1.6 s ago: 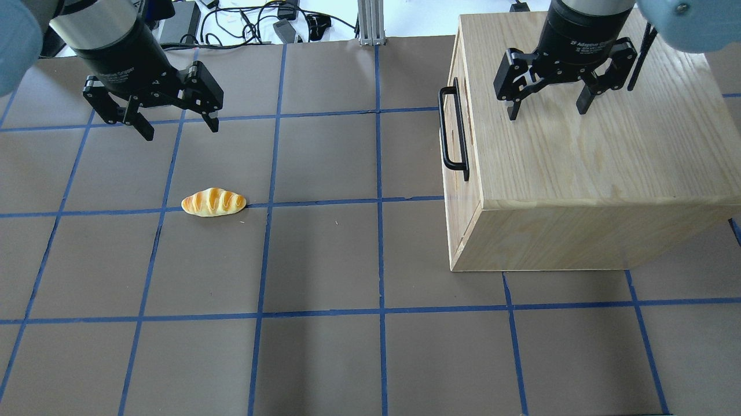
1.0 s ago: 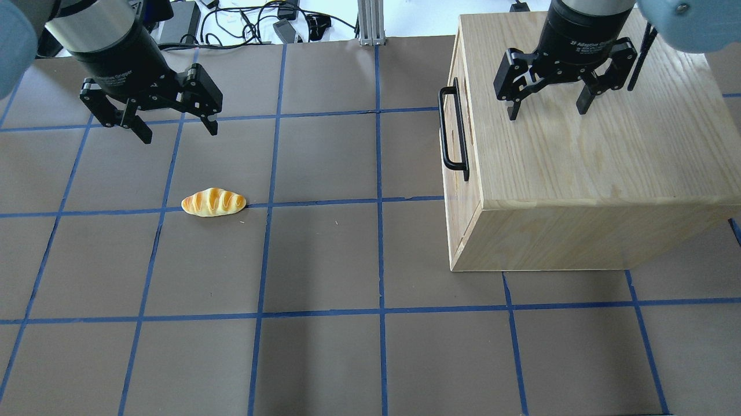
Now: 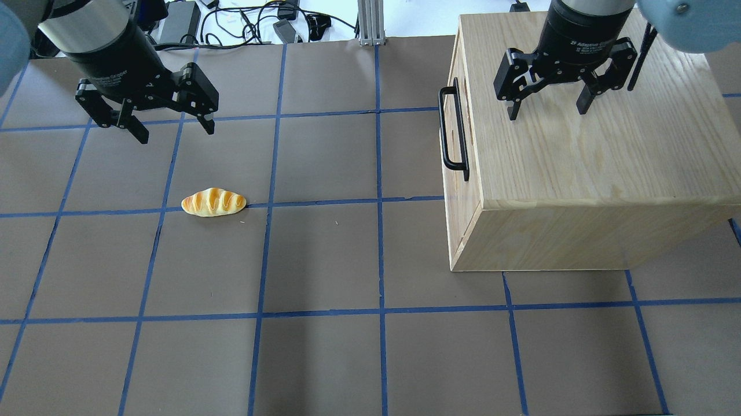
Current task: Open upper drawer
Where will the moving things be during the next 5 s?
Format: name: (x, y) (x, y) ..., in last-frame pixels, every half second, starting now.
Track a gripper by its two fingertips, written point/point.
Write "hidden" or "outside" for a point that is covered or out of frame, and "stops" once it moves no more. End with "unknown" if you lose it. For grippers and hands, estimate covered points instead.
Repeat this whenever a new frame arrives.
robot's left gripper: (150, 139)/(211, 130) (159, 134)/(218, 125) (207, 117)/(262, 108) (277, 115)/(330, 104) (336, 116)/(388, 103) (376, 124)/(426, 112) (392, 133)/(441, 122) (399, 140)/(448, 129) (401, 142)/(449, 132) (401, 144)/(449, 135) (394, 141)/(442, 133)

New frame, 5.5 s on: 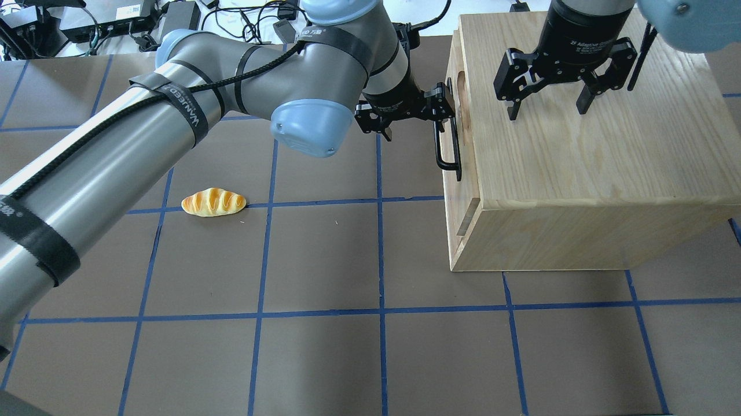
wooden drawer with black handle: (560, 133) (558, 133) (552, 133) (543, 133) (531, 134) (520, 134) (510, 134) (501, 134) (494, 134) (487, 135) (480, 135)
robot's left gripper: (391, 137)/(439, 129) (389, 136)/(437, 128) (384, 130)/(432, 122) (373, 124)/(421, 118) (363, 120)/(409, 113) (355, 119)/(401, 114) (344, 117)/(389, 113) (334, 114)/(380, 110) (327, 114)/(373, 110) (318, 111)/(363, 107) (313, 108)/(359, 104)

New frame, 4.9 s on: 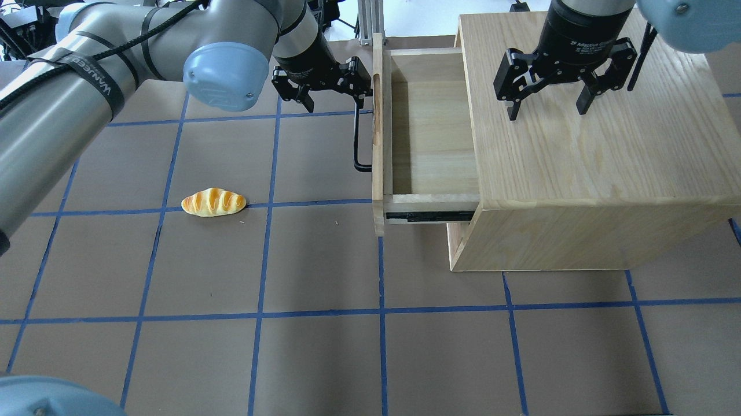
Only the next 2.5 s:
wooden drawer with black handle: (480, 135) (473, 135) (465, 135) stops
robot's left gripper: (314, 108)/(359, 105) (309, 107)/(355, 105) (301, 106)/(346, 104) (294, 101)/(341, 99) (248, 89)/(300, 84) (165, 99)/(224, 94)

